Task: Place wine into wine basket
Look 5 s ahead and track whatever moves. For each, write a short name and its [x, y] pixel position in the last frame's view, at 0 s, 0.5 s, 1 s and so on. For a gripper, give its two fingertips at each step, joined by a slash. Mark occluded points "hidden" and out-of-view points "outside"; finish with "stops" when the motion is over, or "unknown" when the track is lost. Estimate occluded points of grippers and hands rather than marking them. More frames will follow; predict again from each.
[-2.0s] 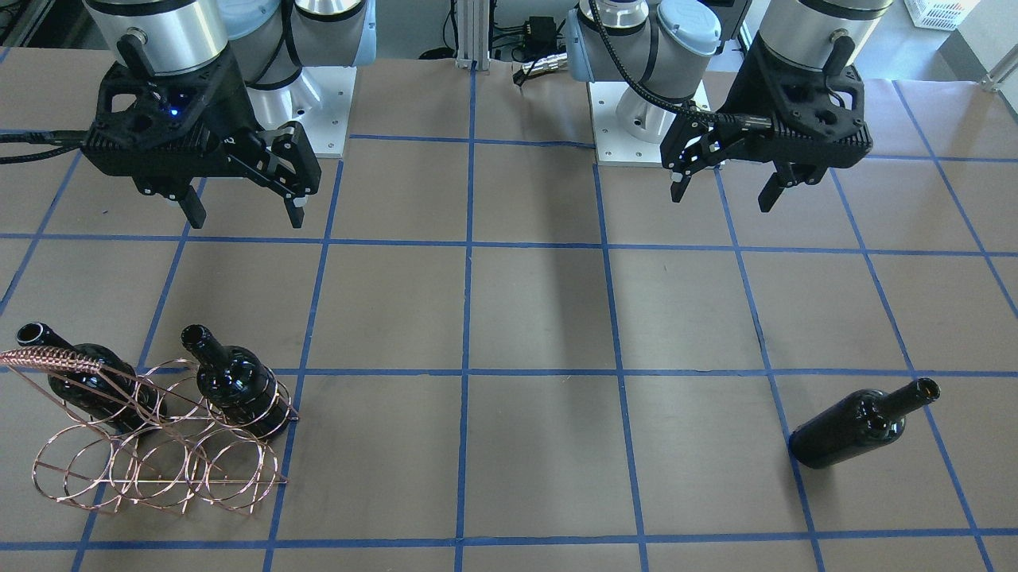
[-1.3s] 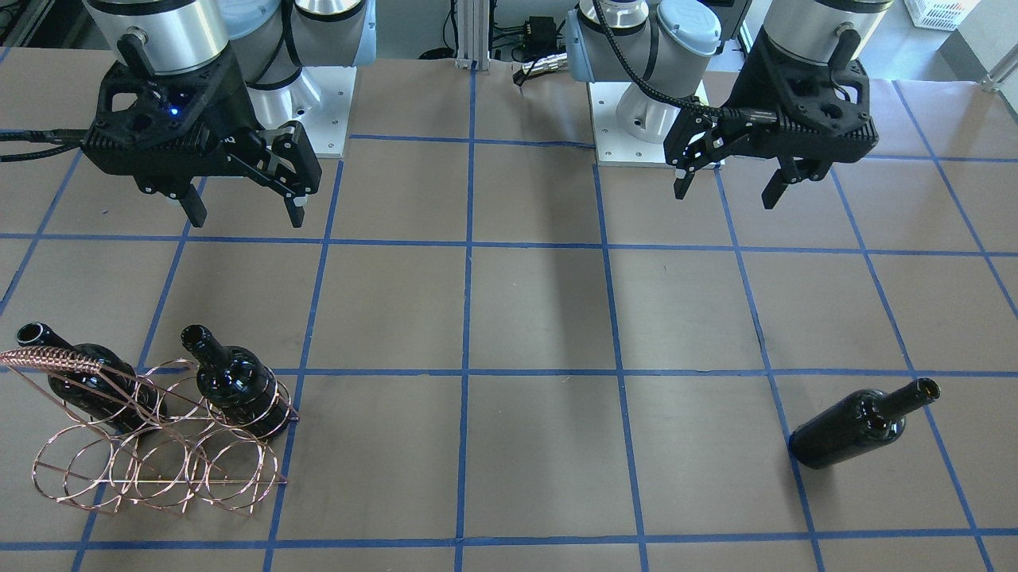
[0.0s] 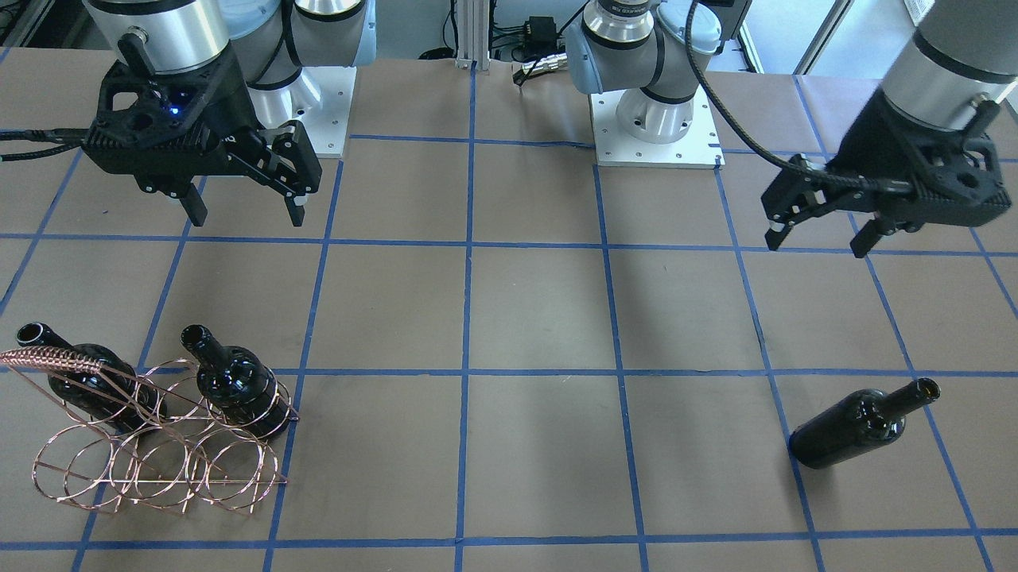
dark wine bottle: [857, 426] [857, 426] [857, 426] [857, 426] [857, 426] [857, 426] [852, 422] [844, 417] [744, 386] [627, 337] [570, 308]
robot's left gripper: [850, 253]/[772, 247] [956, 327]/[875, 321] [968, 388]/[894, 382] [952, 401]/[883, 395] [934, 399]/[869, 393] [919, 400]/[871, 396] [911, 398]/[887, 396] [901, 386]/[876, 384] [785, 343]/[758, 342] [649, 291]/[624, 291] [558, 252]/[534, 250]

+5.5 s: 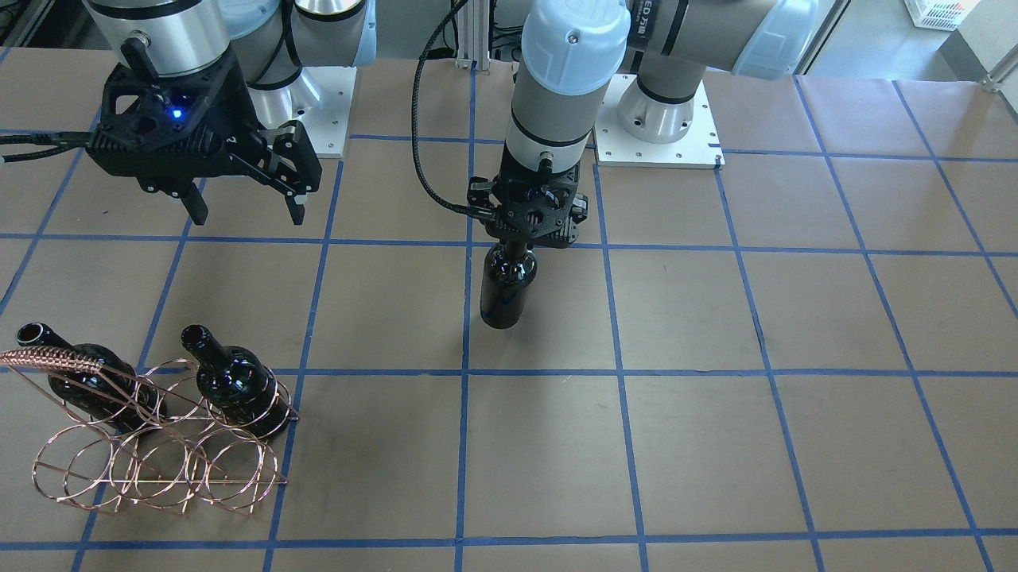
dark wine bottle: [509, 278] [503, 276] [496, 276] [489, 275] [485, 273] stops
robot's left gripper: [528, 243]/[505, 239] [522, 243]/[500, 239] [519, 247]/[497, 243] [512, 245]/[487, 240] [539, 235]/[474, 223] [601, 224]/[526, 216] [735, 245]/[656, 240] [768, 248]/[691, 244] [763, 249]/[688, 245] stops
robot's right gripper: [295, 218]/[204, 217] [294, 218]/[203, 216] [293, 219]/[202, 217] [291, 219]/[200, 217] [292, 218]/[200, 216] [314, 215]/[229, 214] [445, 226]/[364, 224] [510, 239]/[440, 235] [505, 241]/[441, 237] [506, 239]/[454, 236] [494, 238]/[472, 237]

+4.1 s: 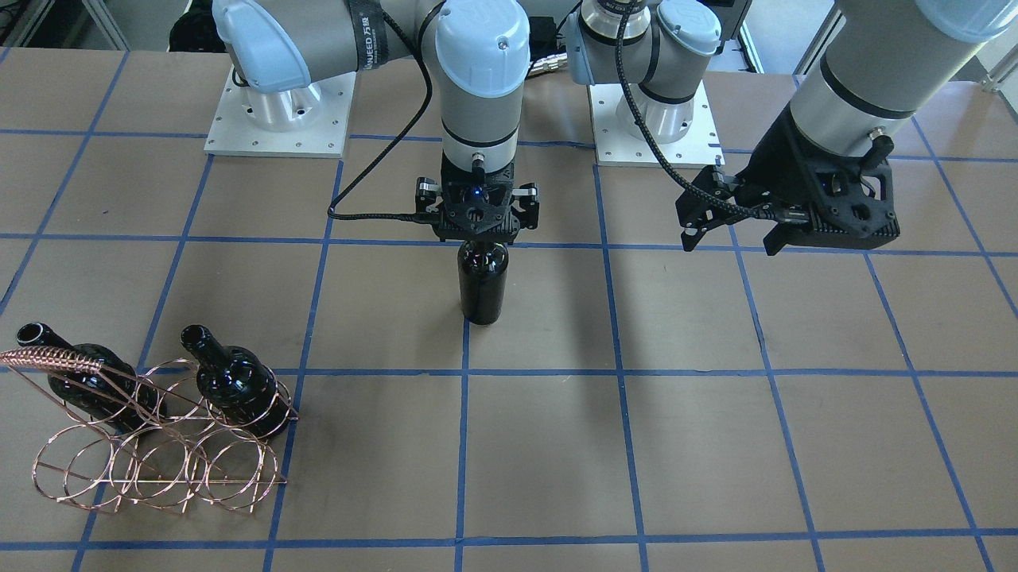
dark wine bottle: [484, 272] [483, 271] [482, 270] [407, 265] [263, 260] [162, 277] [109, 320] [112, 343] [131, 360] [144, 370] [156, 379]
robot's left gripper: [763, 249]/[687, 245] [761, 250]/[686, 246] [758, 249]/[683, 245] [753, 247]/[678, 242] [754, 244]/[679, 240] [762, 237]/[686, 233] [766, 232]/[689, 228] [754, 207]/[675, 200] [773, 202]/[692, 199] [756, 205]/[677, 200] [756, 204]/[677, 200]
robot's right gripper: [505, 240]/[443, 236] [504, 239]/[459, 236] [493, 237]/[471, 236] [443, 219]/[419, 219] [266, 211]/[238, 214] [129, 210]/[96, 214] [69, 254]/[31, 260] [71, 310]/[34, 318] [99, 313]/[64, 320] [106, 327]/[73, 335] [128, 354]/[97, 362]

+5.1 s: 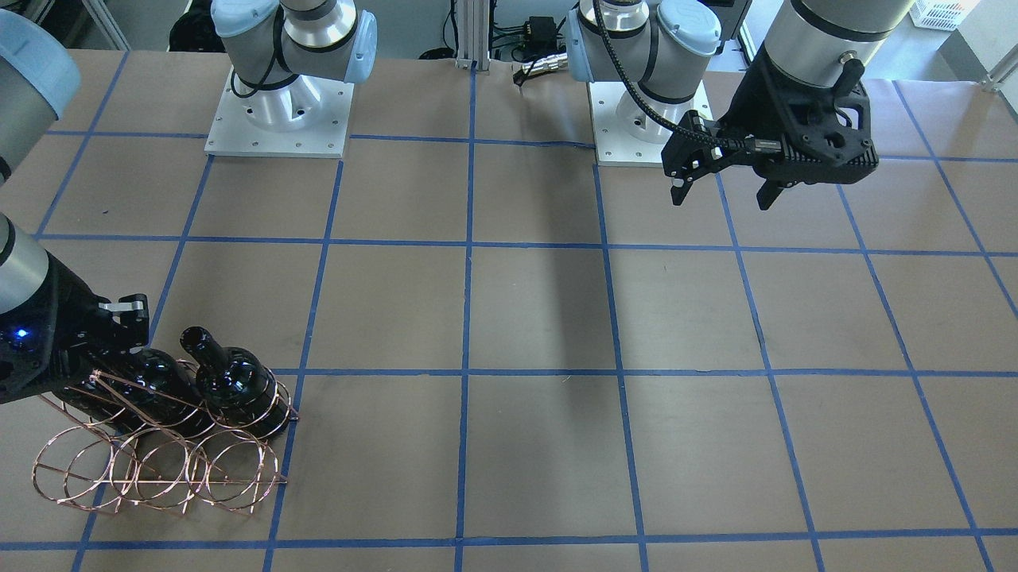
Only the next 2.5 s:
robot's right gripper: [130, 355]/[98, 363] [130, 313]/[49, 331] [155, 176]/[55, 187] [278, 143]/[185, 146] [293, 152]/[199, 152] [287, 159]/[195, 153]

